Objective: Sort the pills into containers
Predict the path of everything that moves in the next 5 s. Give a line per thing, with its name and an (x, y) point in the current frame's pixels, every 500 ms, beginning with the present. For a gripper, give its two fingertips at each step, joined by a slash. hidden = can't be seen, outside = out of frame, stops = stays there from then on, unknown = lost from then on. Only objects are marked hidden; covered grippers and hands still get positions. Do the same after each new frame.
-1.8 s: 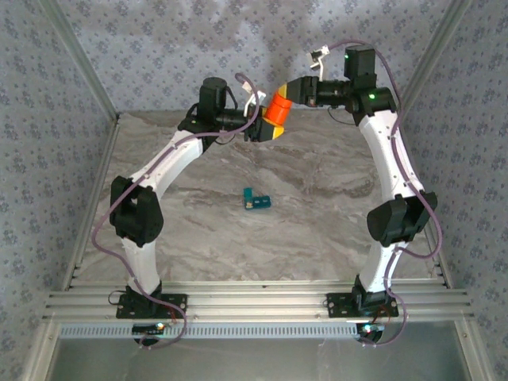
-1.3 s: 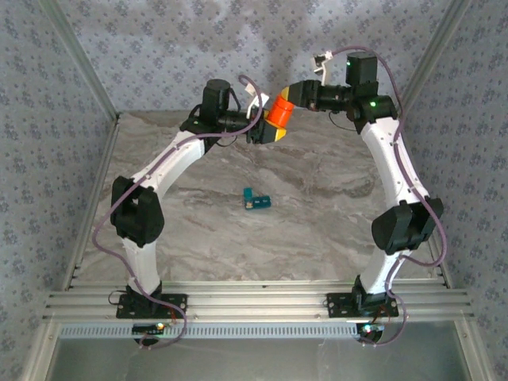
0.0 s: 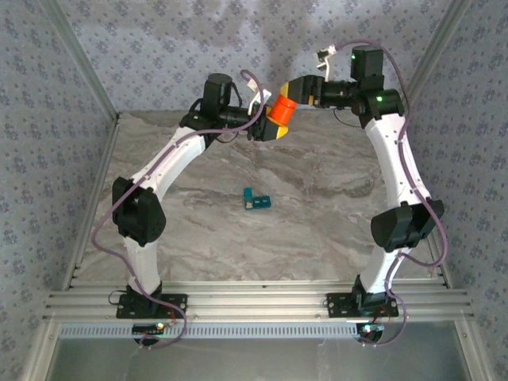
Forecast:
robot's left gripper: (285, 122)/(287, 130) (285, 122)/(287, 129) (283, 124)/(288, 132) (281, 123)/(288, 132) (278, 117)/(284, 125) (283, 118)/(285, 127) (284, 122)/(287, 129) (285, 125)/(288, 133) (285, 127)/(292, 136) (275, 115)/(280, 123) (279, 117)/(281, 125)
robot's right gripper: (282, 91)/(293, 94) (282, 95)/(288, 96) (282, 99)/(290, 102) (281, 99)/(291, 104) (301, 82)/(313, 89) (289, 88)/(300, 90) (282, 97)/(288, 98) (283, 102)/(290, 103) (284, 106)/(294, 109) (304, 91)/(315, 96) (285, 84)/(295, 86)

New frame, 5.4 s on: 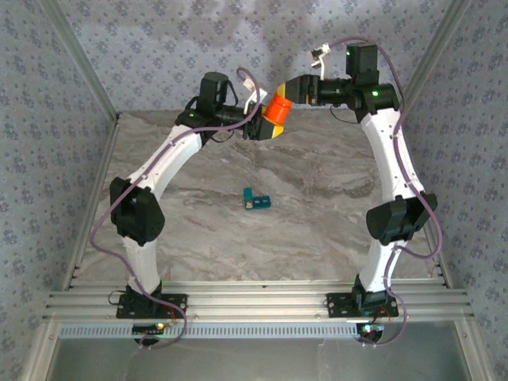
orange pill bottle: (277, 110) (278, 114) (279, 118) (279, 113) (280, 108) (281, 106) (281, 107) (280, 110) (279, 105) (278, 101) (277, 97)
robot's left gripper: (280, 122)/(282, 129) (280, 122)/(282, 129) (278, 126)/(285, 135) (280, 119)/(287, 128) (281, 110)/(285, 120) (283, 118)/(286, 127) (284, 119)/(286, 127) (282, 119)/(286, 127) (281, 124)/(289, 132) (283, 115)/(290, 125) (280, 107)/(284, 116)
robot's right gripper: (278, 92)/(288, 93) (278, 95)/(284, 96) (278, 103)/(286, 105) (283, 90)/(296, 97) (298, 80)/(308, 84) (285, 87)/(295, 90) (283, 94)/(289, 95) (281, 96)/(288, 98) (281, 103)/(290, 106) (288, 91)/(303, 99) (296, 84)/(307, 88)

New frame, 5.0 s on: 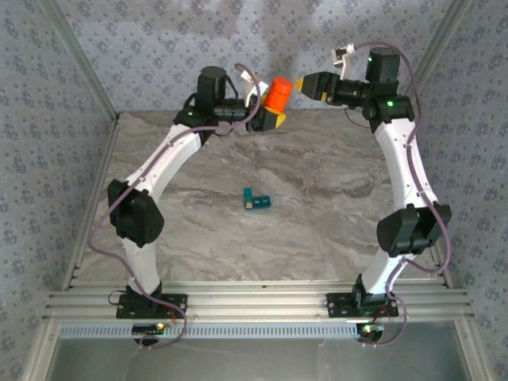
orange pill bottle: (277, 97) (279, 101) (280, 106) (281, 111) (281, 114) (281, 113) (280, 109) (282, 109) (283, 118) stops
robot's left gripper: (280, 107)/(284, 116) (284, 118)/(286, 126) (284, 118)/(286, 126) (282, 119)/(286, 127) (281, 124)/(289, 133) (282, 119)/(290, 128) (281, 116)/(288, 125) (284, 116)/(288, 126) (283, 129)/(286, 139) stops
robot's right gripper: (297, 84)/(307, 88) (287, 90)/(295, 92) (285, 96)/(290, 97) (285, 99)/(290, 100) (283, 107)/(290, 108) (284, 101)/(292, 103) (293, 89)/(305, 93) (298, 94)/(306, 97) (289, 104)/(297, 106) (286, 107)/(293, 108) (287, 108)/(292, 109)

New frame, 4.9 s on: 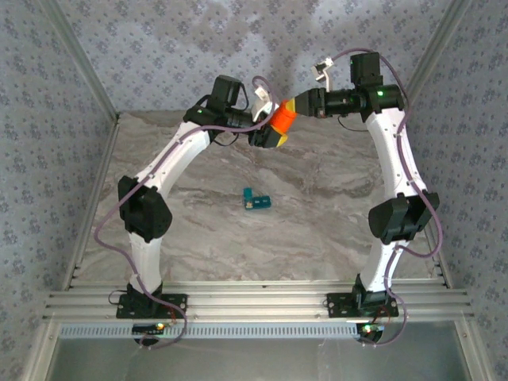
robot's right gripper: (287, 108)/(292, 109) (287, 111)/(293, 114) (286, 112)/(292, 116) (296, 90)/(307, 99) (306, 90)/(317, 94) (289, 99)/(300, 100) (286, 106)/(294, 107) (287, 108)/(292, 109) (287, 111)/(293, 113) (288, 115)/(295, 118) (305, 96)/(317, 105)

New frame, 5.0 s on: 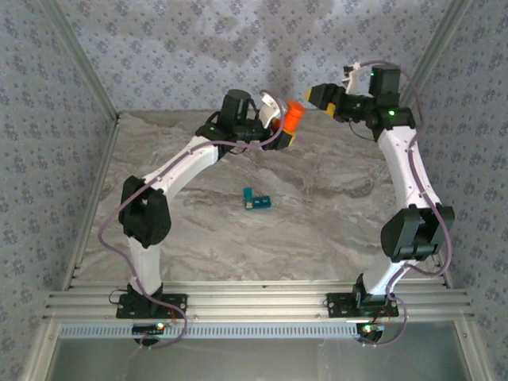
orange pill bottle: (290, 119) (286, 104) (287, 106) (287, 106) (289, 111) (289, 116) (280, 102) (283, 102) (285, 107) (288, 114) (290, 116)
robot's left gripper: (287, 126)/(294, 136) (289, 114)/(293, 123) (291, 118)/(294, 126) (291, 117)/(294, 125) (291, 119)/(296, 128) (291, 121)/(299, 129) (281, 109)/(287, 117) (288, 117)/(290, 125) (288, 118)/(290, 125) (290, 120)/(294, 128) (291, 123)/(299, 131)
robot's right gripper: (305, 97)/(317, 105) (300, 88)/(311, 91) (286, 89)/(295, 90) (287, 92)/(292, 92) (287, 97)/(295, 97) (288, 99)/(297, 100) (304, 83)/(315, 85) (290, 88)/(296, 90) (285, 92)/(288, 92) (288, 97)/(294, 98) (290, 102)/(298, 104)

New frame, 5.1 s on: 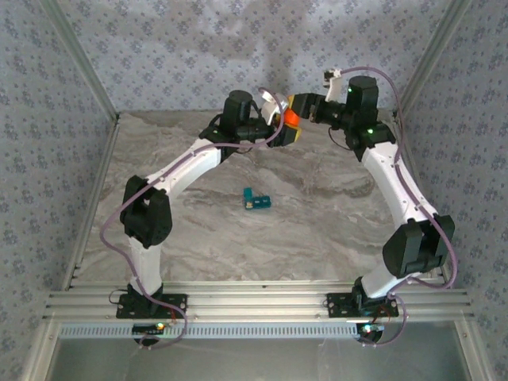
orange pill bottle: (290, 117) (279, 87) (281, 92) (282, 98) (284, 100) (287, 101) (284, 99) (284, 99) (284, 99) (285, 102) (291, 106)
robot's left gripper: (291, 121)/(299, 130) (284, 97)/(289, 106) (287, 112)/(290, 120) (287, 113)/(290, 121) (287, 115)/(292, 123) (287, 111)/(295, 119) (287, 112)/(292, 120) (289, 112)/(293, 120) (289, 111)/(293, 119) (287, 114)/(292, 121) (291, 117)/(299, 125)
robot's right gripper: (291, 100)/(300, 102) (300, 82)/(310, 84) (288, 84)/(295, 86) (286, 87)/(290, 89) (290, 92)/(295, 93) (290, 107)/(297, 108) (301, 82)/(312, 84) (288, 87)/(297, 89) (286, 89)/(291, 90) (285, 93)/(293, 94) (293, 97)/(301, 99)

